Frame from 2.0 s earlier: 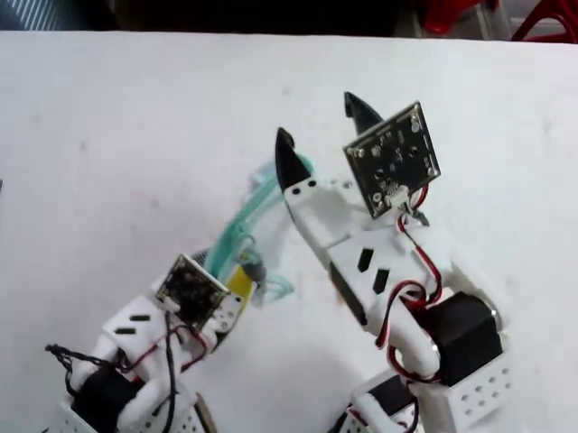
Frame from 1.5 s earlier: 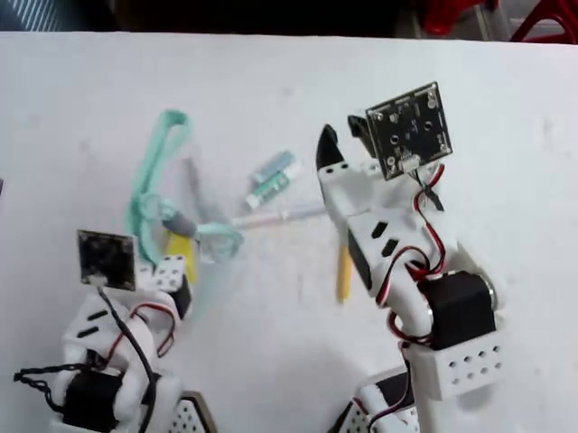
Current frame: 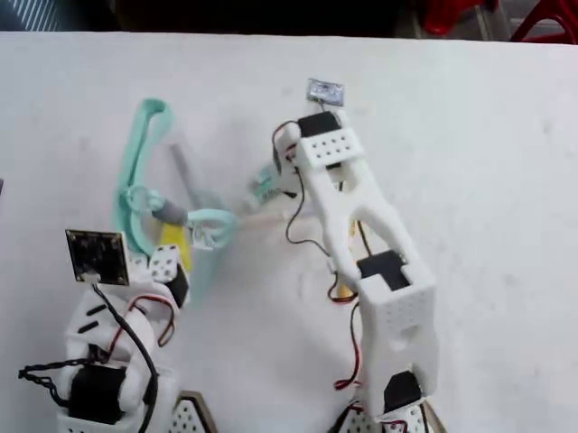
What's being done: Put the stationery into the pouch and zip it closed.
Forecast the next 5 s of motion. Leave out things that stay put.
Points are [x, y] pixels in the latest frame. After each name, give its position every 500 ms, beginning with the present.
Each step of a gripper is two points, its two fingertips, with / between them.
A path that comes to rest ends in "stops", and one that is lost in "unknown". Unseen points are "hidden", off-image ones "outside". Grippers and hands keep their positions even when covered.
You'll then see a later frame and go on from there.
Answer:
clear pouch with teal zipper: [171, 203] [171, 203] [171, 203] [171, 203] [171, 203] [178, 204] [213, 213] [251, 222] [254, 221] stops
gray pen: [190, 186] [190, 186] [190, 186] [190, 186] [190, 186] [198, 187] [236, 203] [277, 224] [282, 223] stops
lavender and pink pen: [284, 215] [284, 215] [287, 212] [285, 216] [301, 200] [314, 174] [336, 136] [347, 115] [320, 124] [306, 126] [295, 115]
left gripper: [135, 198]/[150, 202] [135, 198]/[150, 202] [135, 198]/[150, 202] [135, 198]/[150, 202] [135, 198]/[150, 202] [143, 199]/[158, 205] [183, 215]/[196, 224] [228, 236]/[240, 246] [234, 234]/[246, 244] stops
right gripper: [291, 195]/[321, 191] [293, 208]/[316, 200] [299, 207]/[314, 198] [303, 207]/[318, 198] [309, 172]/[325, 168] [315, 134]/[333, 132] [331, 88]/[352, 86] [338, 70]/[363, 65] [308, 91]/[335, 82] [291, 99]/[318, 88] [277, 84]/[304, 72]

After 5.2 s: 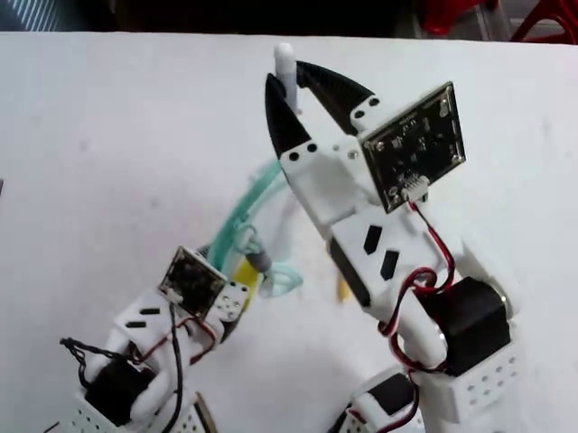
lavender and pink pen: [289, 108] [266, 107] [274, 124] [299, 135] [288, 195] [284, 209] stops
right gripper: [270, 74]/[296, 62] [240, 78]/[268, 64] [252, 99]/[275, 88] [293, 101]/[314, 97] [290, 108]/[341, 90] [361, 113]/[409, 106] [361, 170]/[400, 168] [342, 201]/[376, 198] [333, 209]/[365, 205] [339, 209]/[365, 207] [341, 210]/[362, 207]

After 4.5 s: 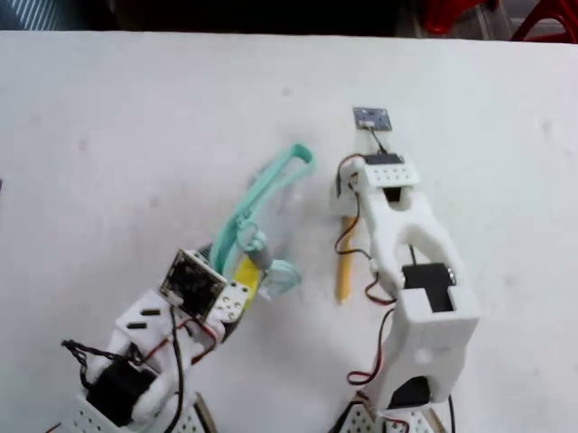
left gripper: [240, 232]/[253, 242] [240, 232]/[253, 242] [240, 232]/[253, 242] [231, 226]/[243, 235] stops
right gripper: [339, 209]/[365, 207] [341, 210]/[362, 207] [343, 210]/[360, 208] [343, 210]/[359, 208] [343, 211]/[359, 209] [350, 210]/[366, 208] [342, 200]/[359, 198] stops

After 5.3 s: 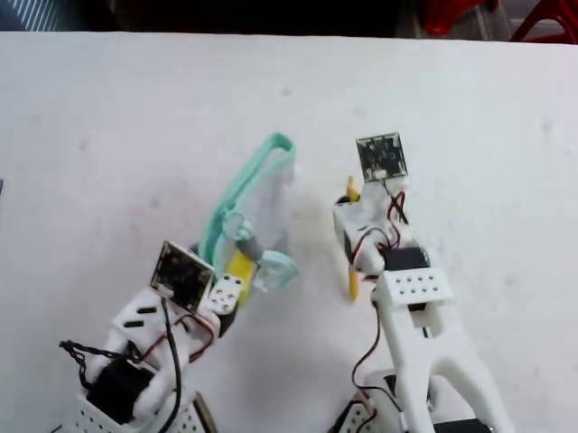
yellow pen: [352, 239] [352, 235] [369, 194] [345, 152] [281, 110] [243, 81] [252, 93] [274, 123] [268, 176] [270, 208] [271, 211]
right gripper: [343, 198]/[360, 195] [344, 194]/[361, 191] [367, 152]/[384, 150] [325, 117]/[349, 107] [255, 79]/[279, 63] [216, 51]/[240, 37] [232, 63]/[253, 53] [264, 87]/[285, 82] [259, 118]/[295, 102] [276, 118]/[328, 99] [335, 128]/[361, 123]

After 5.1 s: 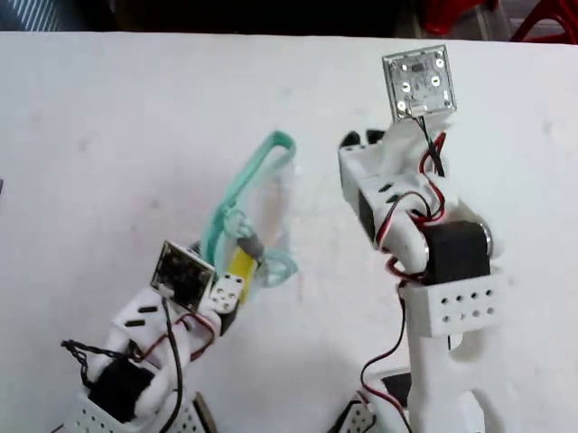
clear pouch with teal zipper: [253, 215] [253, 215] [253, 215] [253, 215] [254, 215] [252, 213] [218, 207] [178, 200] [167, 195] stops
gray pen: [277, 218] [277, 218] [277, 218] [277, 218] [279, 218] [276, 217] [239, 208] [197, 197] [185, 191] stops
lavender and pink pen: [280, 207] [280, 207] [280, 207] [280, 207] [281, 207] [279, 206] [243, 201] [202, 194] [192, 190] stops
yellow pen: [271, 211] [271, 211] [271, 211] [271, 211] [272, 212] [270, 211] [234, 205] [191, 196] [179, 189] stops
green glue stick: hidden hidden hidden hidden hidden hidden [272, 187] [272, 187] [272, 187] [272, 187] [292, 215]
small light blue case: hidden hidden hidden hidden hidden hidden [273, 168] [273, 168] [273, 168] [273, 168] [290, 195]
left gripper: [228, 224]/[241, 232] [228, 224]/[241, 232] [228, 224]/[241, 232] [228, 224]/[241, 232] [230, 224]/[243, 232] [227, 221]/[239, 229] [196, 209]/[209, 217] [155, 195]/[169, 203] [142, 185]/[156, 193] stops
right gripper: [351, 133]/[369, 131] [343, 176]/[364, 174] [326, 191]/[350, 186] [323, 198]/[347, 192] [323, 199]/[347, 193] [323, 199]/[347, 193] [323, 199]/[347, 193] [316, 196]/[338, 188] [272, 177]/[291, 168] [254, 172]/[271, 163] [275, 197]/[291, 187]

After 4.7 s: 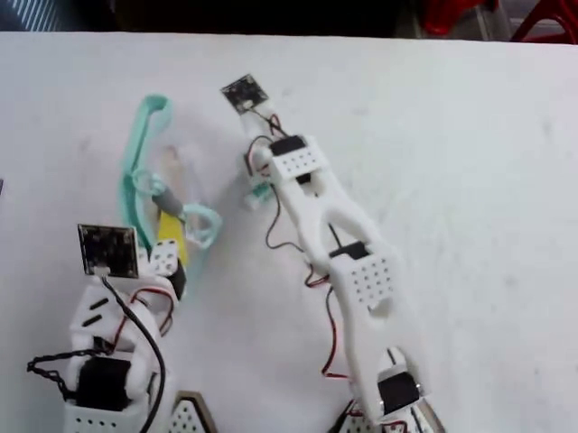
clear pouch with teal zipper: [167, 193] [167, 193] [167, 193] [167, 193] [167, 193] [167, 193] [167, 193] [167, 193] [181, 192] [226, 199] [236, 200]
gray pen: [186, 189] [186, 189] [186, 189] [186, 189] [186, 189] [186, 189] [186, 189] [186, 189] [199, 189] [246, 199] [256, 202]
lavender and pink pen: [193, 189] [193, 189] [193, 189] [193, 189] [193, 189] [193, 189] [193, 189] [193, 189] [205, 189] [252, 198] [262, 201]
yellow pen: [180, 188] [180, 188] [180, 188] [180, 188] [180, 188] [180, 188] [180, 188] [180, 188] [192, 188] [241, 196] [252, 200]
green glue stick: [272, 187] [305, 234] [328, 255] [327, 255] [327, 255] [327, 255] [331, 257] [337, 255] [367, 215] stops
small light blue case: [273, 168] [302, 213] [350, 215] [348, 211] hidden hidden hidden hidden [342, 212] stops
left gripper: [144, 182]/[157, 189] [144, 182]/[157, 189] [144, 182]/[157, 189] [144, 182]/[157, 189] [144, 182]/[157, 189] [144, 182]/[157, 189] [144, 182]/[157, 189] [144, 182]/[157, 189] [155, 182]/[169, 189] [206, 193]/[219, 202] [216, 198]/[229, 207]
right gripper: [260, 177]/[275, 167] [285, 211]/[301, 201] [335, 207]/[350, 198] [337, 192]/[355, 182] [338, 219]/[365, 219] [324, 236]/[357, 238] [324, 241]/[354, 247] [331, 235]/[357, 245] [360, 193]/[385, 198] [364, 189]/[388, 195] [361, 193]/[386, 198]

